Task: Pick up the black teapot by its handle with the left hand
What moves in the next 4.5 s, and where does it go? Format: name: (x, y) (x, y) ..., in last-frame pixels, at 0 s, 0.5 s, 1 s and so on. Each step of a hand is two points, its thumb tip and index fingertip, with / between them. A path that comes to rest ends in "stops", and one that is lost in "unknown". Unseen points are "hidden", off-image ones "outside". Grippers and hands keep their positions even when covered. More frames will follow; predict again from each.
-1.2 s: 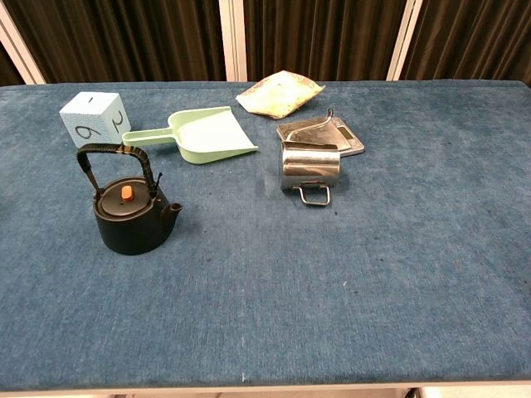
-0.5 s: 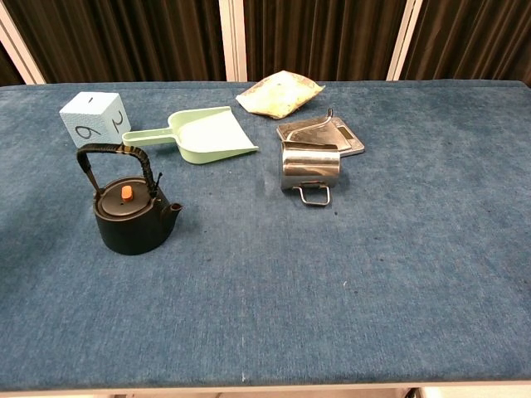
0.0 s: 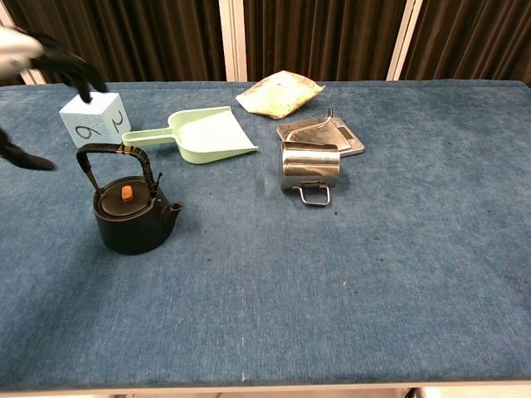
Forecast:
black teapot: (131, 207) (131, 207) (131, 207) (131, 207) (131, 207) (125, 210) (99, 204) (79, 165) (58, 155) (49, 151)
left robot hand: (54, 167)/(105, 90) (104, 196)/(131, 146) (119, 201)/(132, 160) (122, 211)/(126, 175) (129, 221)/(123, 187) (145, 215)/(108, 182) (161, 147)/(89, 160) (127, 127)/(58, 119) (105, 102)/(35, 106) (86, 100)/(25, 100)

